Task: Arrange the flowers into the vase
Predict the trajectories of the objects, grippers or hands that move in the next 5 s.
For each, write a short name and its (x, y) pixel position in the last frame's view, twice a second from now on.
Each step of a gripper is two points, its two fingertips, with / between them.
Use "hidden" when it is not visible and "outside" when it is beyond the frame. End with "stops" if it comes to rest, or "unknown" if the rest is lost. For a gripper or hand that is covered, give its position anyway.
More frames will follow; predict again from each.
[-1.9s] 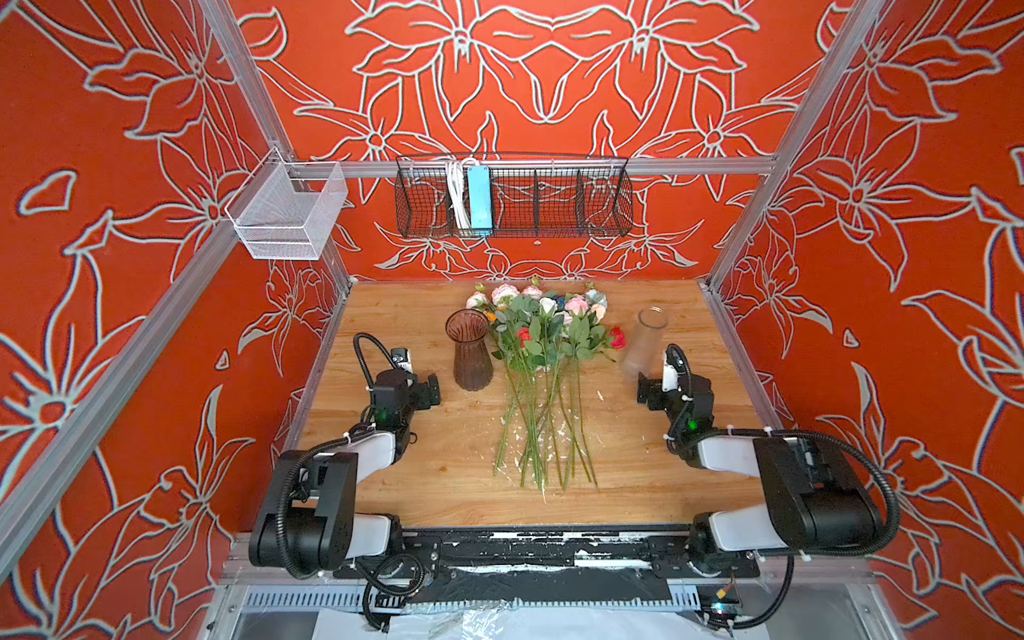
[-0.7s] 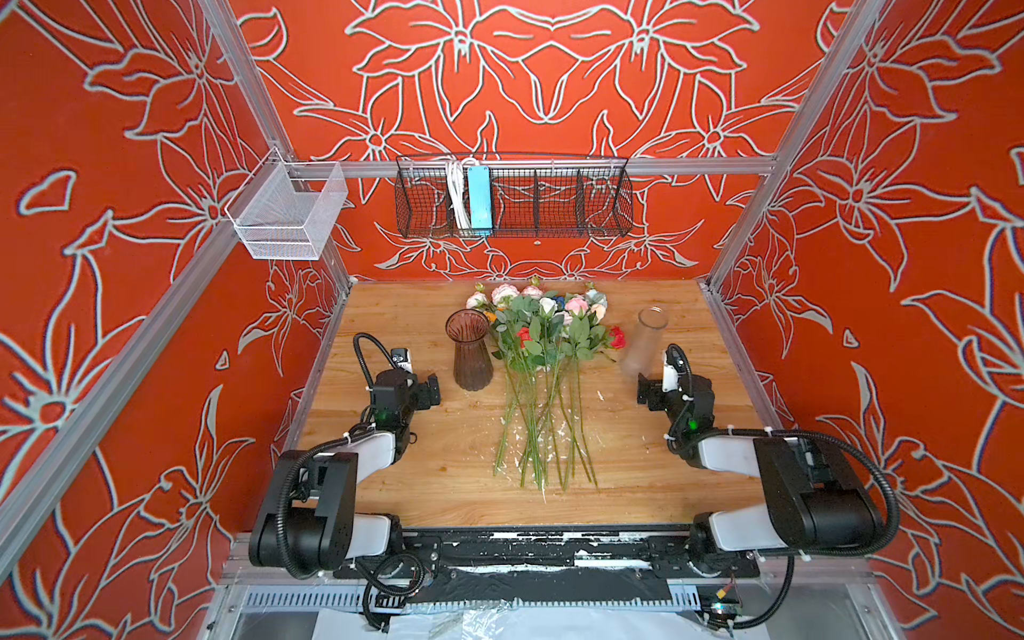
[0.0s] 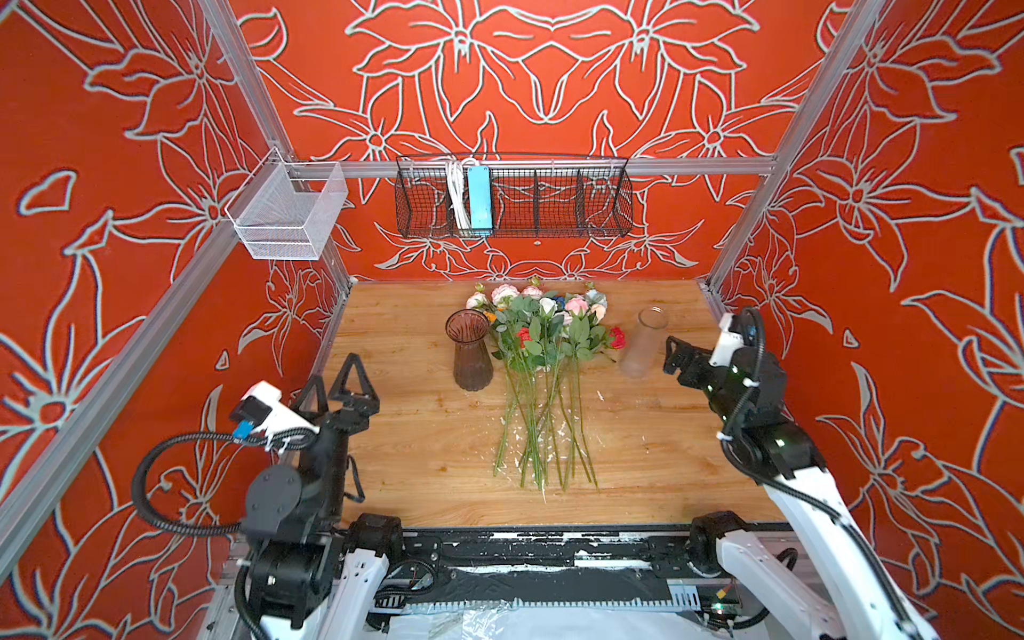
clear glass vase: (643, 342) (643, 342) (643, 342) (643, 342) (643, 342) (643, 341) (647, 356) (654, 372) (653, 388) (655, 396) (652, 387)
left gripper: (315, 376)/(352, 354) (363, 317)/(384, 304) (410, 304)/(434, 299) (436, 306)/(463, 308) (437, 306)/(466, 307) (438, 307)/(467, 307) (462, 313)/(485, 316) (482, 323)/(499, 329) stops
right gripper: (664, 365)/(669, 338) (671, 340)/(679, 320) (661, 320)/(670, 303) (656, 316)/(666, 303) (655, 323)/(662, 312) (656, 326)/(662, 319) (663, 342)/(669, 335) (670, 355)/(676, 349) (667, 367)/(674, 360) (670, 374)/(676, 367) (662, 364)/(671, 357)

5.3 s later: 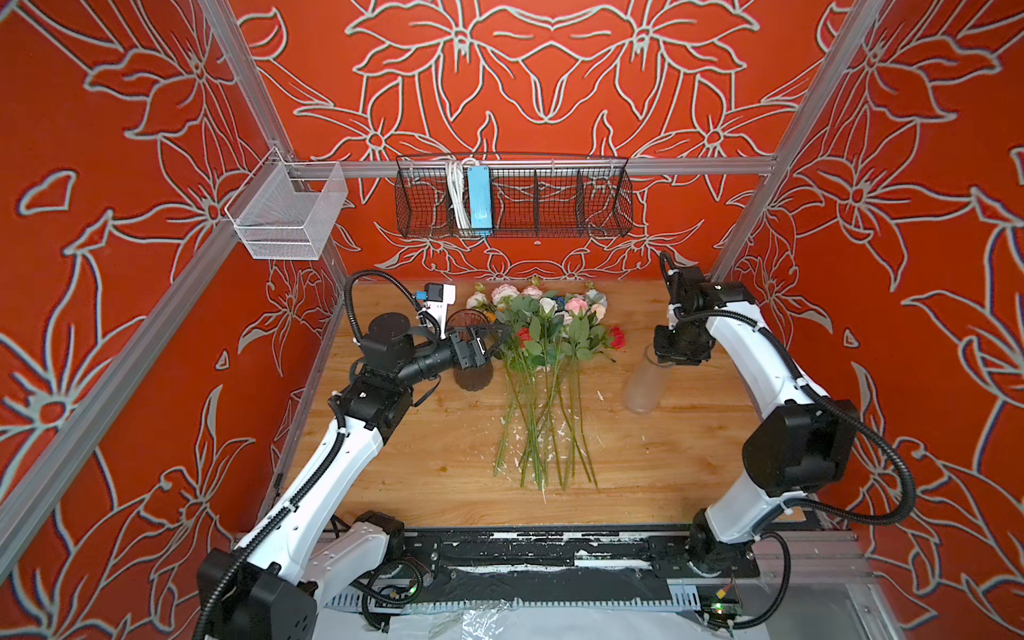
white rose: (555, 371) (555, 371) (555, 371) (555, 371) (555, 371) (554, 364) (568, 342) (642, 274) (712, 225) (708, 253) (697, 289)
left gripper: (488, 326)/(504, 331) (486, 326)/(504, 330) (461, 320)/(482, 319) (443, 315)/(466, 311) (438, 313)/(463, 308) (437, 311)/(462, 306) (445, 310)/(471, 307) (497, 332)/(516, 335) (528, 347)/(542, 354) stops
right gripper: (656, 355)/(667, 347) (672, 333)/(683, 317) (586, 371)/(594, 353) (534, 390)/(545, 376) (537, 385)/(548, 379) (542, 376)/(549, 372) (563, 363)/(569, 359) (622, 331)/(628, 328) (670, 295)/(677, 293) (670, 309)/(677, 308) (664, 333)/(671, 331)

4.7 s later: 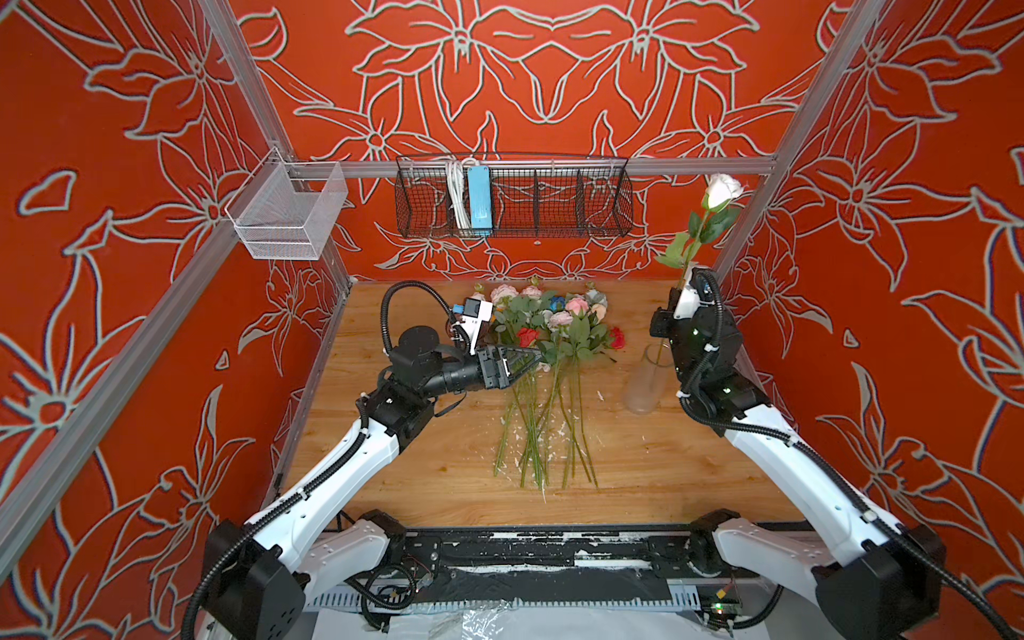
white rose: (693, 277) (700, 298) stops
left gripper: (528, 347)/(542, 354) (528, 347)/(542, 354) (527, 347)/(541, 354) (515, 342)/(529, 348) (491, 329)/(507, 331) (478, 323)/(496, 322) stops
right gripper: (662, 326)/(669, 325) (664, 337)/(672, 335) (663, 340)/(678, 336) (639, 343)/(662, 340) (588, 372)/(606, 367) (558, 385)/(575, 380) (547, 386)/(561, 382) (551, 384)/(561, 381) (557, 382)/(573, 378) (567, 394)/(580, 390) (537, 388)/(551, 382)

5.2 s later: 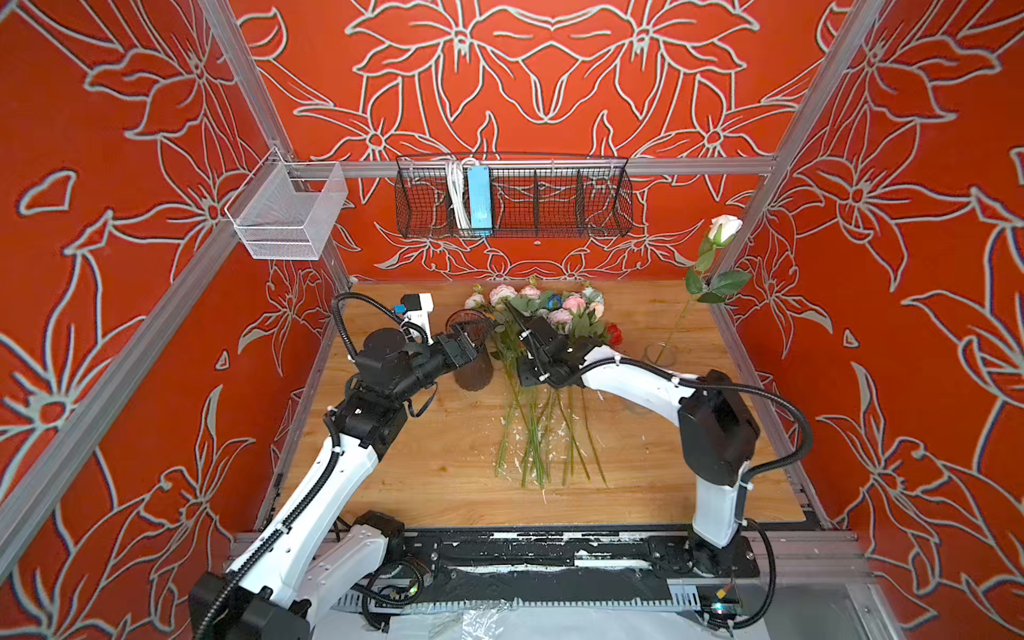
pale pink peony stem: (510, 368) (509, 368) (512, 363) (517, 355) (533, 333) (629, 282) (678, 182) (711, 173) (666, 234) (663, 257) (664, 270)
left gripper: (472, 322)/(491, 320) (472, 322)/(491, 320) (472, 322)/(492, 320) (473, 322)/(493, 320) (474, 322)/(493, 320) (477, 322)/(496, 320) (503, 336)/(519, 339) stops
right gripper: (520, 382)/(536, 376) (518, 384)/(530, 379) (524, 379)/(531, 376) (530, 372)/(536, 369) (554, 361)/(561, 358) (638, 349)/(645, 346) (668, 294)/(675, 291) (684, 287)/(692, 286) (657, 320)/(665, 318) (650, 334)/(658, 332) (650, 345)/(660, 343)

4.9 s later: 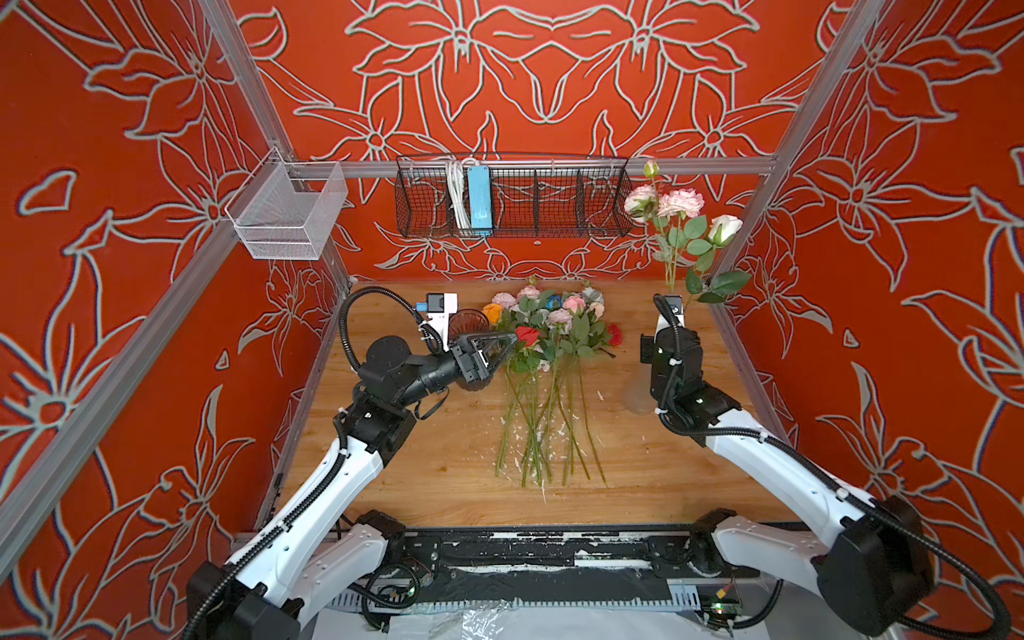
pink peony stem with bud: (568, 376) (568, 376) (568, 376) (568, 376) (568, 376) (568, 376) (568, 376) (565, 371) (558, 364) (551, 356) (553, 349)
left gripper: (499, 334)/(515, 336) (499, 334)/(515, 336) (499, 334)/(515, 336) (469, 328)/(489, 327) (426, 321)/(450, 317) (435, 320)/(457, 321) (438, 319)/(461, 320) (440, 317)/(465, 318) (445, 314)/(471, 314) (449, 311)/(478, 309) (487, 323)/(508, 324)
right gripper: (650, 346)/(658, 344) (653, 341)/(672, 336) (664, 346)/(683, 326) (632, 342)/(653, 338) (557, 372)/(574, 366) (543, 379)/(559, 375) (547, 375)/(558, 373) (551, 371)/(557, 369) (552, 361)/(559, 359) (553, 352)/(560, 349) (559, 353)/(565, 350)

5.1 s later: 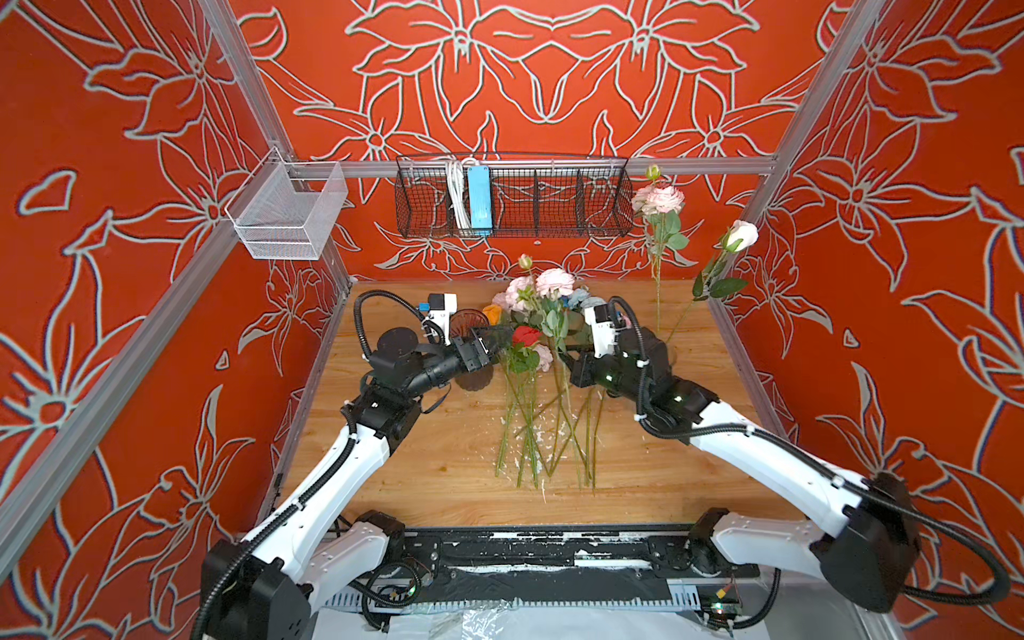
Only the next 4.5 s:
pink peony stem with bud: (554, 347) (586, 323) (610, 298) (631, 270) (663, 234) (713, 196) (702, 239) (683, 279) (676, 289) (674, 288)
left gripper: (496, 326)/(515, 328) (500, 335)/(517, 336) (531, 360)/(549, 365) (531, 360)/(549, 365) (531, 360)/(549, 365) (531, 360)/(549, 365) (531, 360)/(549, 365) (531, 360)/(549, 365) (526, 356)/(543, 361) (517, 349)/(535, 353)
right gripper: (560, 354)/(566, 350) (601, 344)/(608, 341) (619, 324)/(625, 320) (637, 306)/(643, 303) (657, 290)/(664, 287) (684, 278)/(692, 277) (675, 307)/(683, 304) (671, 330)/(681, 323) (651, 350)/(665, 341) (617, 376)/(635, 367)

